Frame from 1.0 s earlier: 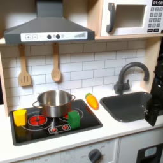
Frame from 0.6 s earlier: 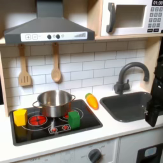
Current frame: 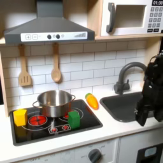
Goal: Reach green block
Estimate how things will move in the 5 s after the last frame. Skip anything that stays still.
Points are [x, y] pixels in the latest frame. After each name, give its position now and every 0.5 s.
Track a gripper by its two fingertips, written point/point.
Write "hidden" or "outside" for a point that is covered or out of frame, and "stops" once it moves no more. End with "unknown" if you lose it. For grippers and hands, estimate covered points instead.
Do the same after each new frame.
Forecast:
gripper: [141, 122]/[155, 118] [127, 118]/[141, 114] [116, 115]/[129, 112] [105, 112]/[119, 109] [95, 110]/[109, 107] [88, 109]/[101, 105] [81, 107]/[94, 104] [75, 105]/[88, 103] [73, 107]/[86, 104] [71, 108]/[83, 105] [69, 112]/[81, 109]

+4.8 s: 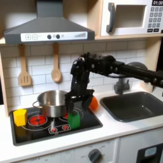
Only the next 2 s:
gripper: [69, 111]/[82, 107] [68, 113]/[81, 110] [68, 116]/[81, 113] [67, 120]/[80, 117] [66, 124]/[79, 121]

